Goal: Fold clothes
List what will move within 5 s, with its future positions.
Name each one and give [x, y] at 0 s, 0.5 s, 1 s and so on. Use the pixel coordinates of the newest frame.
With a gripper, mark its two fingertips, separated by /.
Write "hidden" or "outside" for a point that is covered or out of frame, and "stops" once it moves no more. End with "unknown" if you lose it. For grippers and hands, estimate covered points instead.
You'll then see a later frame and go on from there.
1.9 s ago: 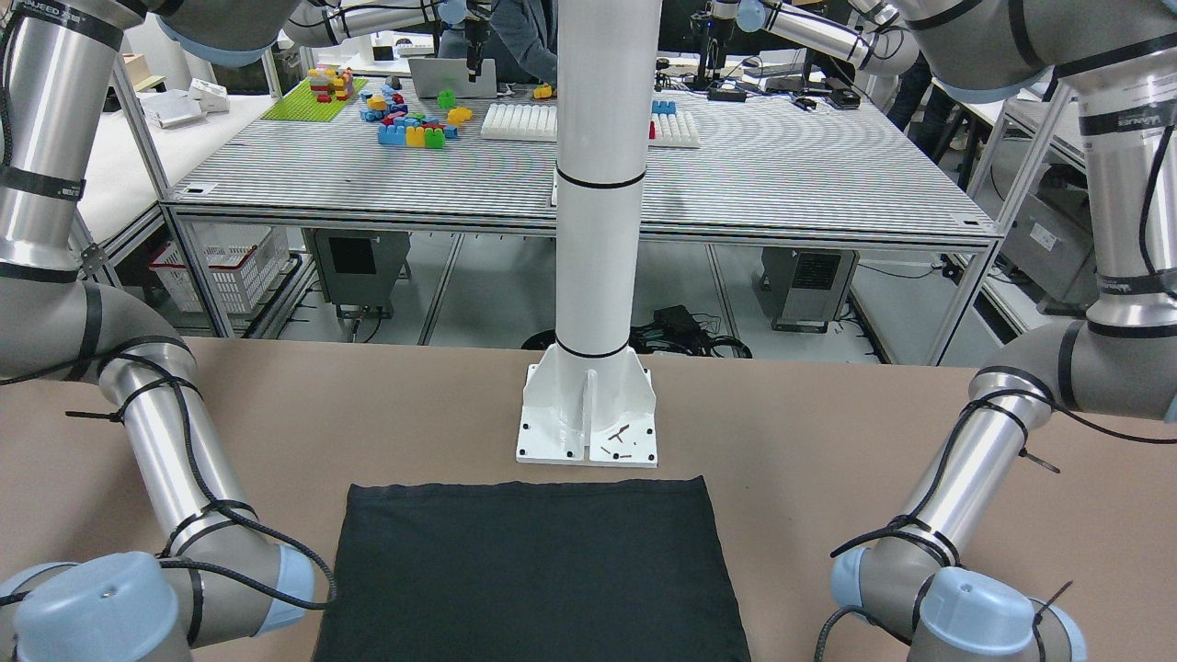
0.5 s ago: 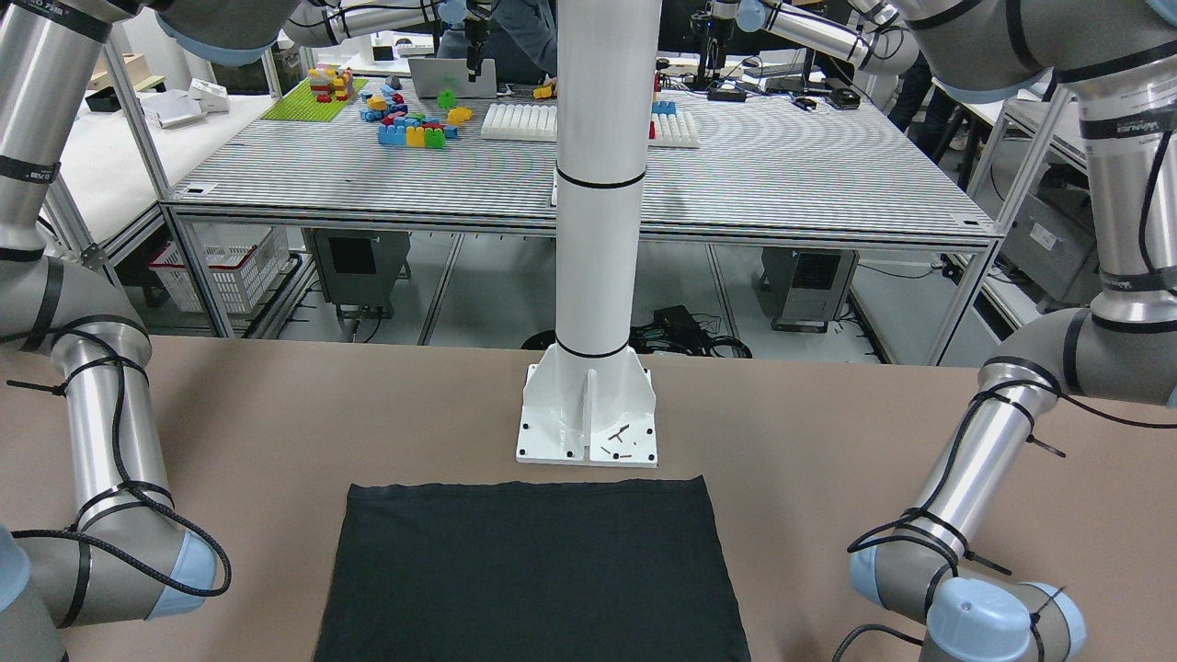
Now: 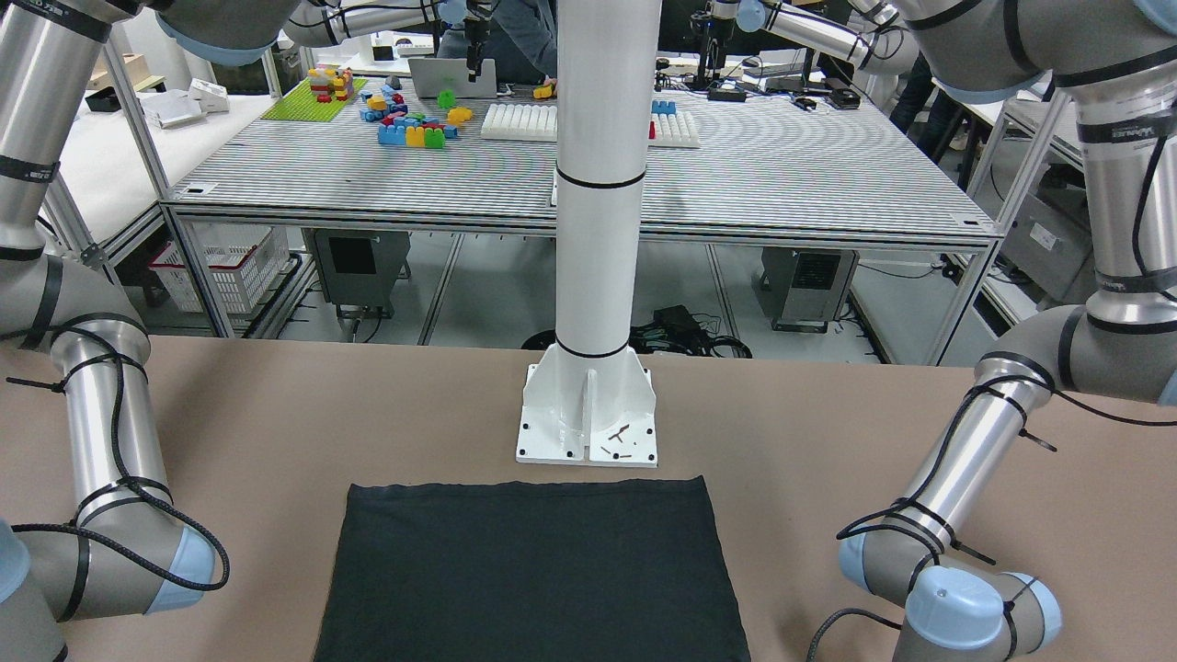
left gripper: outside outside outside outside outside outside outside outside outside [252, 510]/[196, 523] [294, 503]/[240, 519]

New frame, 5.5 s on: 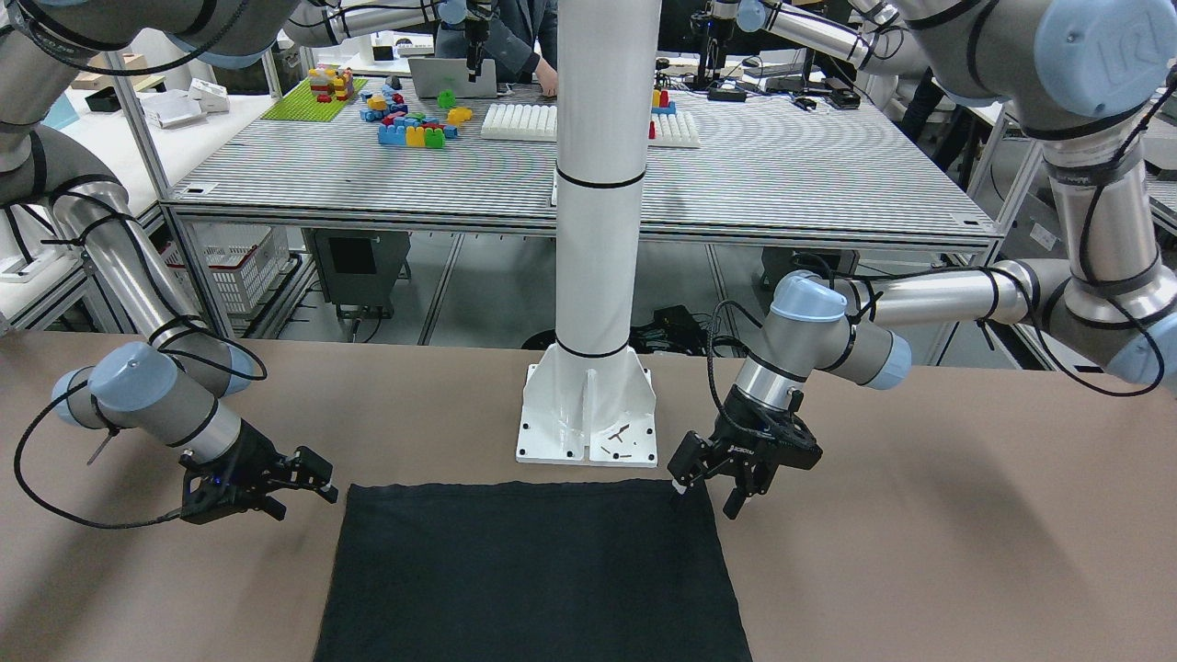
left gripper: [335, 496]/[281, 515] [352, 495]/[302, 513] [369, 494]/[323, 511] [385, 493]/[340, 509] [385, 494]/[342, 508] [380, 492]/[359, 501] [381, 489]/[376, 494] [393, 483]/[388, 489] stops
right gripper: [677, 487]/[730, 515] [677, 489]/[730, 516] [677, 490]/[730, 516] [677, 491]/[730, 517] [677, 491]/[730, 517] [677, 491]/[730, 517] [677, 490]/[731, 517] [683, 486]/[735, 511] [693, 476]/[741, 496] [681, 477]/[728, 491] [672, 478]/[714, 487]

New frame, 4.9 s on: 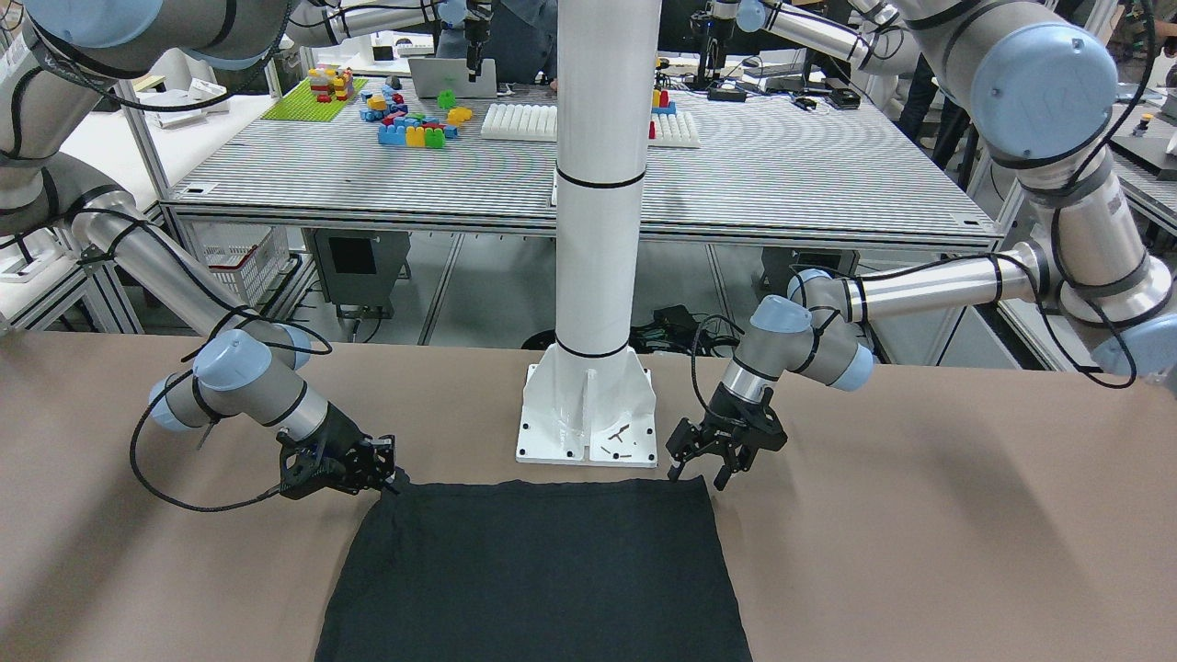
black T-shirt: [533, 574] [533, 574] [533, 574] [540, 559] [550, 535] [549, 518] [544, 517] [541, 552] [534, 580] [526, 606] [524, 617]
left gripper: [401, 480]/[395, 485] [402, 479]/[396, 485] [402, 478]/[397, 484] [409, 436]/[404, 443] [418, 369]/[414, 376] [412, 337]/[409, 344] [389, 352]/[386, 360] [338, 454]/[333, 463] [319, 526]/[313, 534] [306, 593]/[298, 601] [290, 624]/[281, 630]
right gripper: [671, 478]/[717, 487] [676, 478]/[705, 485] [681, 478]/[693, 483] [692, 451]/[697, 456] [709, 408]/[713, 413] [713, 378]/[716, 383] [714, 381]/[717, 387] [720, 455]/[724, 460] [735, 534]/[739, 539] [751, 615]/[756, 619] outside

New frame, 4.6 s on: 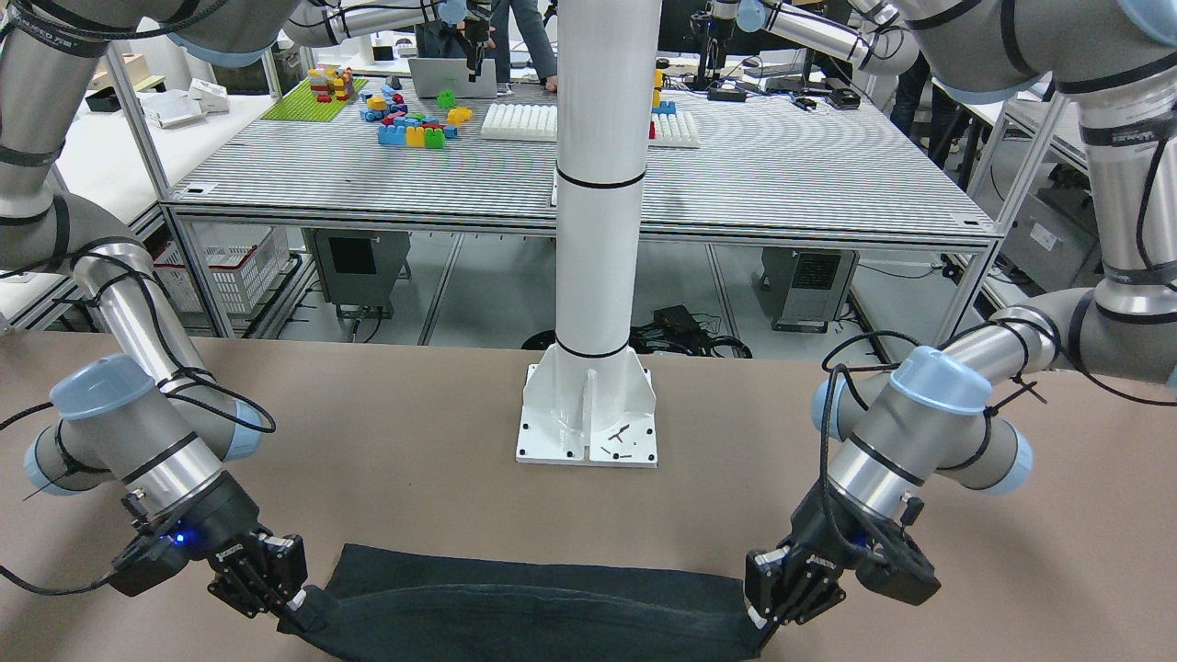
left gripper: [302, 612]/[294, 620] [285, 628]/[276, 634] [268, 645]/[257, 648] [255, 658]/[239, 660] [265, 657]/[227, 660] [280, 656]/[230, 658] [299, 653]/[252, 651] [333, 619]/[289, 618] [366, 584]/[326, 584] [375, 585]/[351, 587] [375, 570]/[370, 576]

